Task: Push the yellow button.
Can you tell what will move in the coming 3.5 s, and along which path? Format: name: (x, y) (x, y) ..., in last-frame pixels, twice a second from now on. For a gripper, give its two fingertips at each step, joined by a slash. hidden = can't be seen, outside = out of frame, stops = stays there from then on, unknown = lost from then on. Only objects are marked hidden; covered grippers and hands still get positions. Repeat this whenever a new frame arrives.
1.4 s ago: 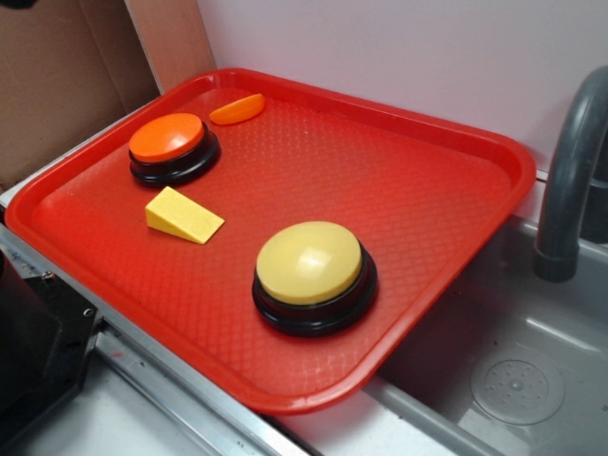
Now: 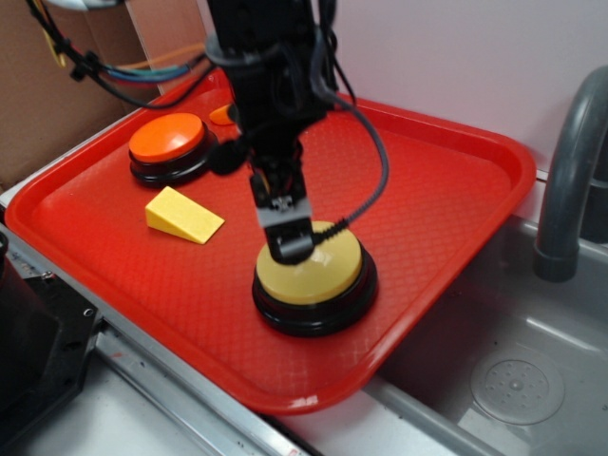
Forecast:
robot's right gripper: (282, 179)/(299, 241) (301, 223)/(315, 281) (328, 215)/(343, 272) (286, 140)/(301, 188) (268, 125)/(281, 173) (232, 111)/(242, 163) (214, 107)/(222, 156) (201, 93)/(210, 143)

